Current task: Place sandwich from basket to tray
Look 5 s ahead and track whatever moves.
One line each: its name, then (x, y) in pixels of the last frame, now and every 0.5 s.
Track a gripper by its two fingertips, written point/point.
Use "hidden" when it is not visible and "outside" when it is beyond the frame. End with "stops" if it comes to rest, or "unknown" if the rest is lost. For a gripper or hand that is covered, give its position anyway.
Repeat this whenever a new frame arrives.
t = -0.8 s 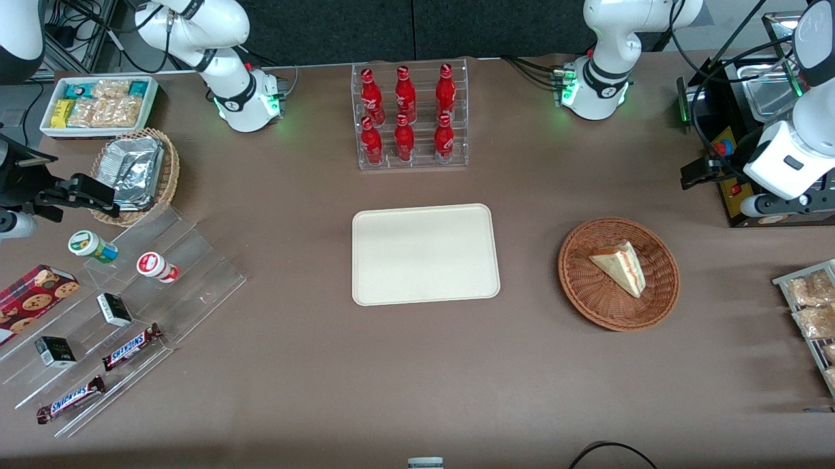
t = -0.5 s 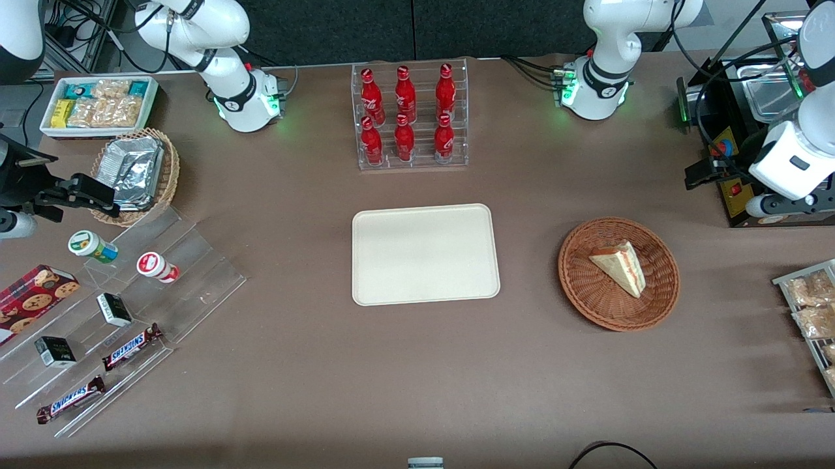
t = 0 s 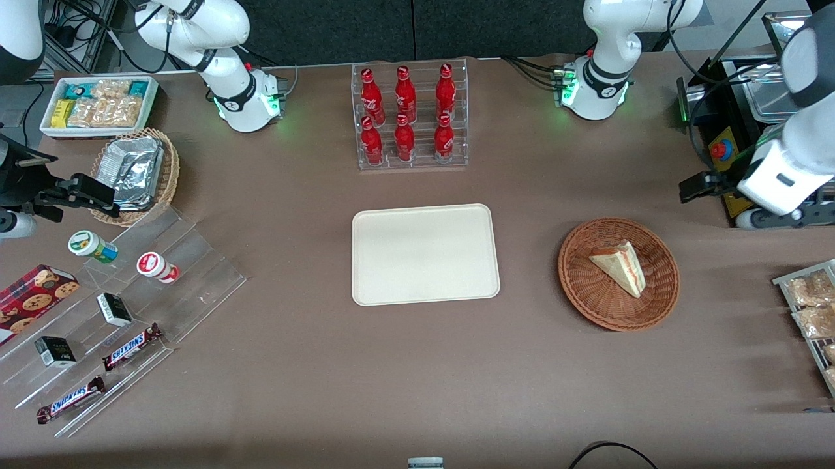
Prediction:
triangular sandwich: (621, 267) (621, 267) (621, 267) (621, 267) (623, 268) (627, 269) (631, 270) (584, 271) (504, 259) (441, 259) (434, 257)
gripper: (684, 198)/(733, 193) (660, 227)/(702, 216) (642, 250)/(673, 230) (614, 268)/(640, 245) (611, 269)/(635, 246) (610, 265)/(626, 250) (624, 260)/(632, 254) (584, 255)/(589, 252) (495, 234)/(502, 233) (437, 239)/(444, 239) (424, 236)/(430, 236)

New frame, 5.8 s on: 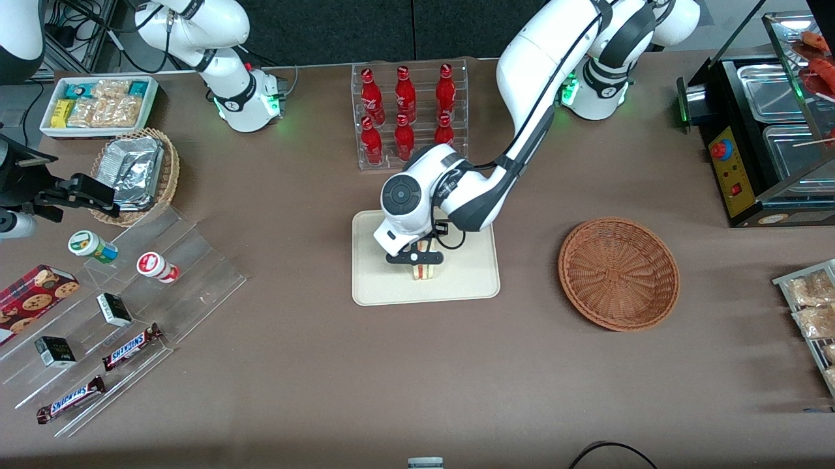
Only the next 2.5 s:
gripper: (421, 237)/(427, 237) (416, 237)/(432, 237) (404, 238)/(439, 238) (419, 239)/(458, 236) (488, 267)/(529, 260) (553, 256)/(598, 253)

